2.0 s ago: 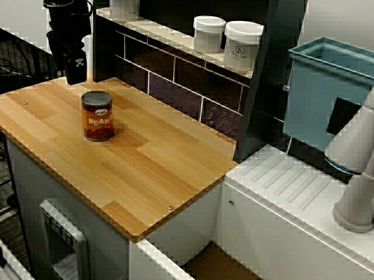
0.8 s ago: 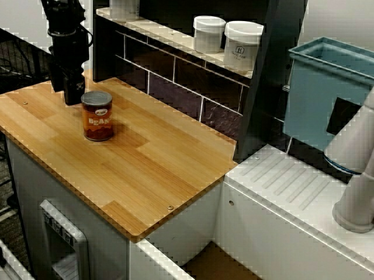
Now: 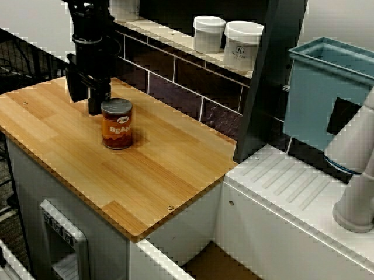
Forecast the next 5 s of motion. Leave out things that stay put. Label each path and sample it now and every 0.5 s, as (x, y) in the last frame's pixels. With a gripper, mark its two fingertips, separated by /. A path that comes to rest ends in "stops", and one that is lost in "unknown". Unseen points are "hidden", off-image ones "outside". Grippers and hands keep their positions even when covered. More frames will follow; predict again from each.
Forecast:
orange can of beans: (117, 124) (129, 130) (138, 141) (147, 150) (149, 153) stops
black robot gripper: (98, 114)/(79, 100) (113, 122)/(94, 107) (121, 128)/(102, 114) (127, 137)/(108, 122) (124, 134)/(116, 121) (119, 128)/(125, 116) (114, 123)/(134, 112) (135, 134)/(157, 122) (154, 147)/(173, 132) (165, 164)/(181, 146) (167, 172)/(181, 153)

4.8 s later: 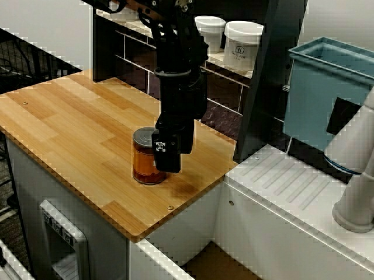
orange can of beans: (150, 156) (146, 154) (132, 145) (118, 137) (105, 128) (90, 118) (74, 108) (60, 96) (56, 93) stops
black robot gripper: (168, 171)/(183, 152) (162, 170)/(177, 153) (142, 158)/(161, 145) (122, 147)/(145, 137) (105, 135)/(130, 128) (89, 123)/(115, 115) (71, 106)/(96, 98) (59, 95)/(82, 87) (55, 92)/(78, 85) (58, 75)/(80, 69) (55, 62)/(70, 57)

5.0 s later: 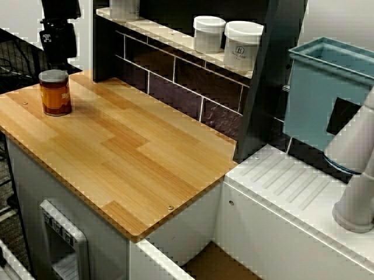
orange can of beans: (56, 93) (56, 93) (56, 93) (56, 93) (68, 98) (82, 103) (85, 104) (85, 104) (91, 110) (109, 120) (126, 137)
black robot gripper: (55, 62)/(70, 57) (40, 50)/(36, 42) (33, 72)/(23, 62) (33, 90)/(22, 79) (47, 89)/(36, 78) (59, 92)/(49, 81) (64, 84)/(51, 73) (68, 91)/(55, 80) (80, 101)/(66, 88) (100, 109)/(86, 95) (116, 122)/(101, 106)

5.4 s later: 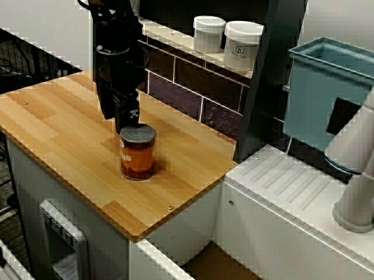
orange can of beans: (138, 152) (140, 155) (140, 155) (140, 155) (140, 155) (140, 155) (139, 150) (138, 143) (137, 136) stops
black robot gripper: (127, 134)/(112, 117) (126, 125)/(116, 110) (121, 107)/(122, 93) (127, 109)/(133, 96) (143, 127)/(152, 110) (151, 147)/(161, 127) (153, 158)/(164, 138) (154, 166)/(166, 145) (156, 175)/(169, 153) (157, 177)/(174, 156) (160, 171)/(180, 150)

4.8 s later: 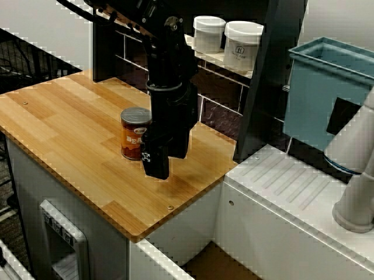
orange can of beans: (137, 134) (137, 134) (137, 134) (118, 125) (99, 116) (80, 108) (61, 101) (58, 99) stops
black robot gripper: (157, 177)/(178, 156) (164, 161)/(183, 141) (157, 149)/(175, 130) (132, 135)/(151, 118) (107, 121)/(127, 106) (83, 108)/(104, 95) (63, 105)/(84, 93) (65, 88)/(85, 79) (65, 62)/(81, 55) (50, 57)/(54, 49) (34, 52)/(26, 43)

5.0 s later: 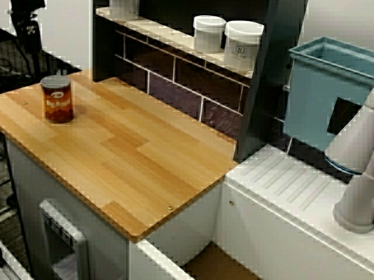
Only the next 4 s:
orange can of beans: (58, 99) (59, 101) (60, 102) (73, 110) (83, 123) (102, 135) (116, 146) (126, 155) (135, 164)
black robot gripper: (34, 52)/(26, 43) (39, 74)/(29, 64) (45, 96)/(31, 84) (63, 97)/(48, 85) (72, 107)/(56, 93) (90, 120)/(72, 105) (103, 127)/(85, 110) (109, 124)/(93, 107) (115, 121)/(102, 103)

